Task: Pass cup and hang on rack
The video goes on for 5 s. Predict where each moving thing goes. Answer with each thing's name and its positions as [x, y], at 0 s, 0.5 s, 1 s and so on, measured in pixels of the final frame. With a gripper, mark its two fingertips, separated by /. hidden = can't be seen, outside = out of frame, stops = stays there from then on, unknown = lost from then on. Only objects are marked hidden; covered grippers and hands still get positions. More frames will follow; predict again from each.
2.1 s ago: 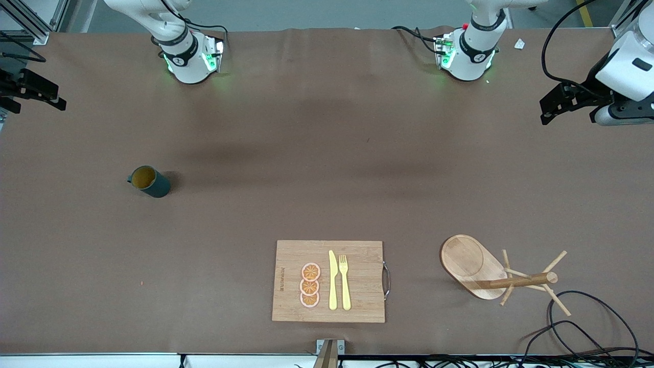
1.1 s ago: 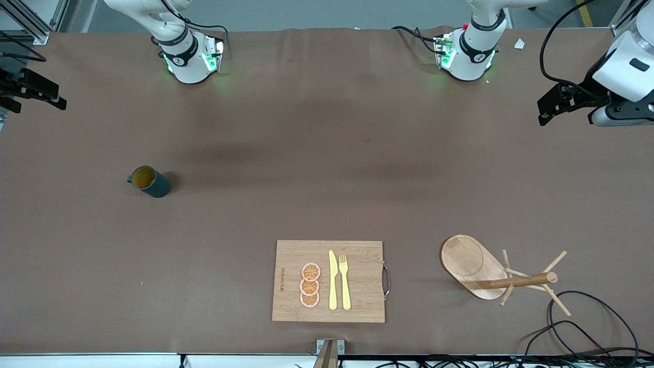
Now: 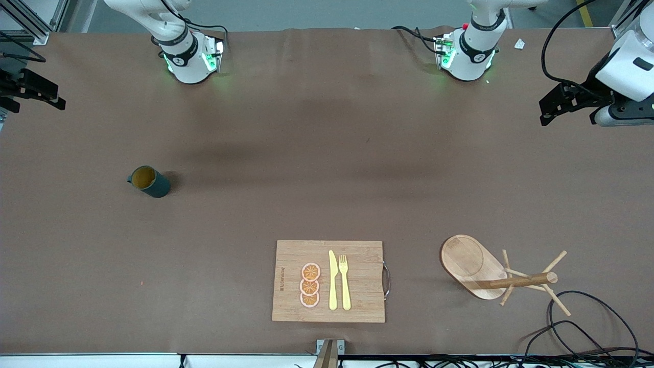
dark teal mug: [149, 181] [149, 181] [149, 181] [149, 181] [149, 181] [149, 181] [151, 180] [156, 179] [167, 177] [207, 170] [257, 162]
robot's left gripper: [544, 123]/[589, 121] [545, 123]/[591, 121] [545, 123]/[591, 121] [552, 120]/[598, 118] [556, 119]/[602, 116] [556, 119]/[602, 116] [559, 118]/[607, 115] [561, 117]/[609, 114] stops
robot's right gripper: [20, 109]/[63, 106] [20, 108]/[62, 105] [39, 131]/[78, 129] [65, 169]/[100, 162] [95, 186]/[122, 172] [117, 191]/[140, 177] [128, 191]/[147, 178] [140, 185]/[141, 183] [150, 183]/[151, 182] [189, 172]/[190, 172] [244, 161]/[245, 161]

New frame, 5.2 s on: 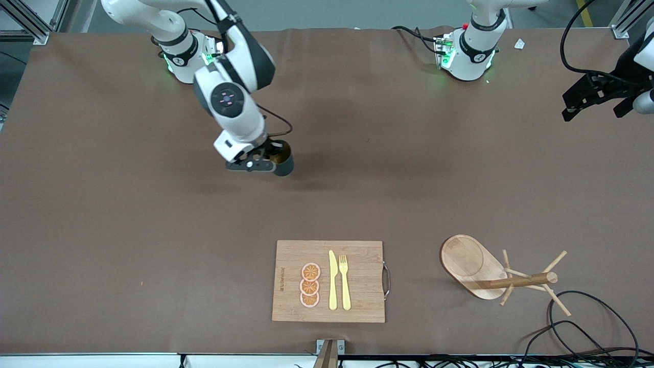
dark teal mug: [279, 158] [304, 160] [327, 161] [332, 157] stops
robot's left gripper: [566, 118]/[614, 115] [564, 121]/[611, 117] [556, 130]/[602, 127] [522, 135]/[567, 135] [456, 141]/[496, 137] [388, 131]/[423, 120] [332, 142]/[360, 126] [306, 138]/[329, 123] [304, 146]/[325, 131] [311, 152]/[327, 140] [315, 158]/[328, 148]
robot's right gripper: [267, 155]/[268, 155] [306, 156]/[307, 156] [317, 155]/[318, 156] [319, 152]/[325, 154] [303, 150]/[329, 152] [220, 162]/[251, 160] [135, 169]/[168, 166] [75, 166]/[111, 163] [49, 161]/[88, 159] [35, 161]/[75, 160] [39, 157]/[80, 155]

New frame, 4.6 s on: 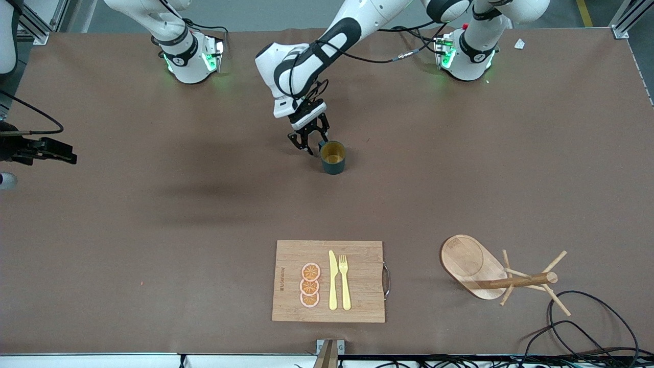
dark teal mug: [332, 157] [333, 160] [333, 163] [339, 170] [351, 181] [380, 204] [410, 228] [439, 252] [460, 264] [476, 263] [483, 258]
robot's left gripper: [312, 153]/[326, 142] [316, 159]/[328, 150] [321, 159]/[326, 154] [320, 164]/[325, 161] [331, 176]/[337, 171] [355, 194]/[360, 188] [387, 219]/[390, 213] [435, 244]/[435, 237] [469, 264]/[467, 256] [481, 258]/[479, 250] [491, 254]/[489, 246]
robot's right gripper: [33, 161]/[73, 160] [42, 156]/[83, 154] [38, 149]/[77, 149] [31, 132]/[71, 131] [30, 117]/[70, 118] [30, 113]/[70, 114] [28, 112]/[68, 113] [25, 108]/[66, 109] stops

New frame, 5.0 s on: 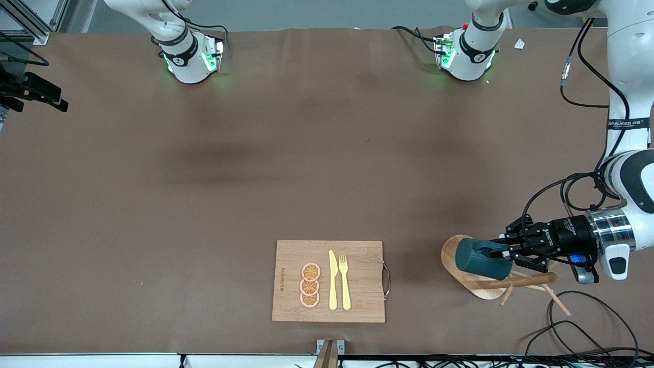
dark teal mug: [483, 258] [488, 260] [498, 262] [510, 265] [512, 266] [508, 270] [504, 273] stops
robot's left gripper: [491, 254]/[489, 246] [495, 256]/[493, 248] [507, 258]/[504, 250] [518, 260]/[515, 253] [521, 261]/[518, 254] [523, 265]/[517, 250] [530, 273]/[517, 241] [485, 246]/[496, 222] [485, 221]/[518, 210] [528, 185]/[574, 180] [546, 151]/[592, 147]

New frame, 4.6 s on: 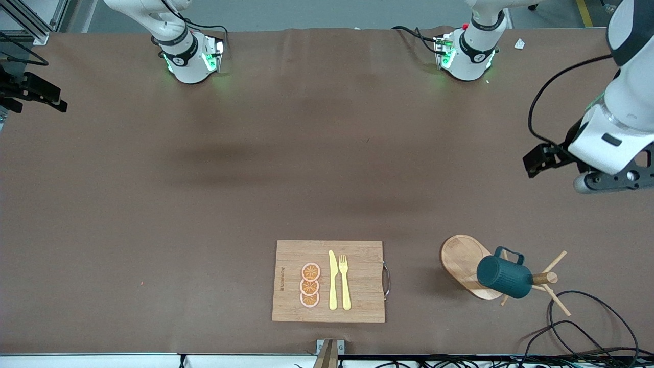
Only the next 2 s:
robot's left gripper: [531, 172]/[578, 168] [544, 147]/[590, 142] [540, 130]/[585, 126] [539, 122]/[584, 118] [541, 113]/[586, 109]

